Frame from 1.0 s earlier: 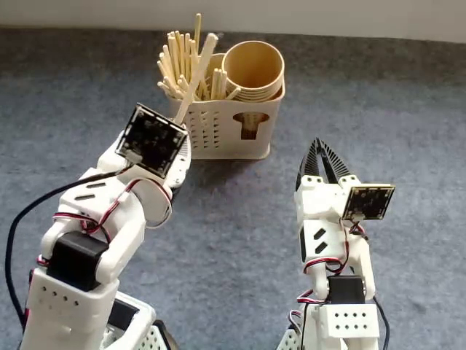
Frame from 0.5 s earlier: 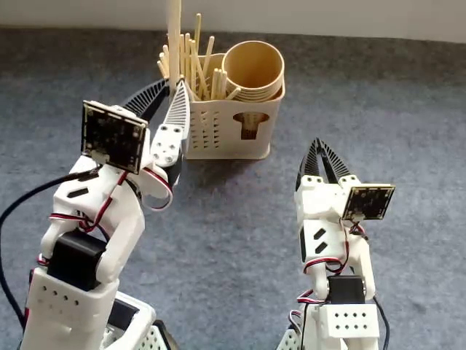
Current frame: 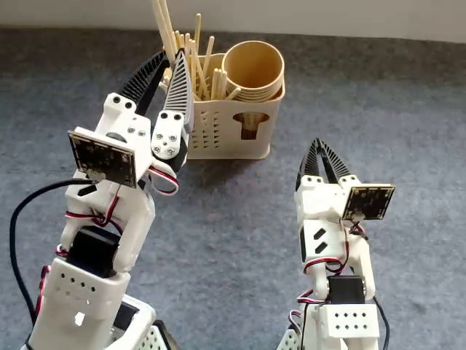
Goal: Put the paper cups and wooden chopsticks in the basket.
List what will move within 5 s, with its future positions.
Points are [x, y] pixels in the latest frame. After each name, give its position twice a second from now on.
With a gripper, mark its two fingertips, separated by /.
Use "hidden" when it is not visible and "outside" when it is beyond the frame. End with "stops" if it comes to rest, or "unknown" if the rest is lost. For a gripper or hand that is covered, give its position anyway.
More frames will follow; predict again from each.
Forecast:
pair of wooden chopsticks: [171, 53] [184, 48] [190, 56] [195, 67] [199, 77] stops
left gripper: [166, 52]/[181, 50] [181, 38]/[192, 39] [179, 38]/[193, 41] [174, 42]/[192, 47] [168, 45]/[191, 52] [157, 81]/[163, 83] [152, 117]/[156, 117] [152, 141]/[155, 142] [158, 152]/[161, 152] [161, 152]/[164, 152] [162, 156]/[166, 156]

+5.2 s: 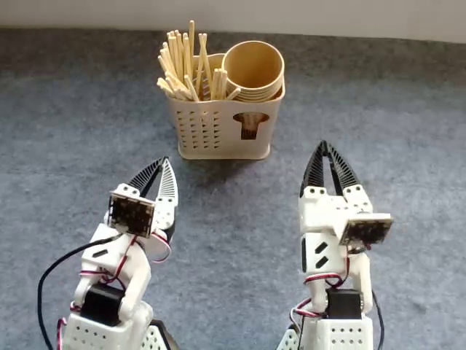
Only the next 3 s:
left gripper: [163, 157]/[167, 157] [150, 193]/[154, 193] [137, 229]/[141, 229] [127, 250]/[131, 250] [122, 250]/[127, 250] stops
right gripper: [322, 141]/[325, 141] [321, 182]/[325, 182] [321, 224]/[325, 224] [320, 249]/[325, 249] stops

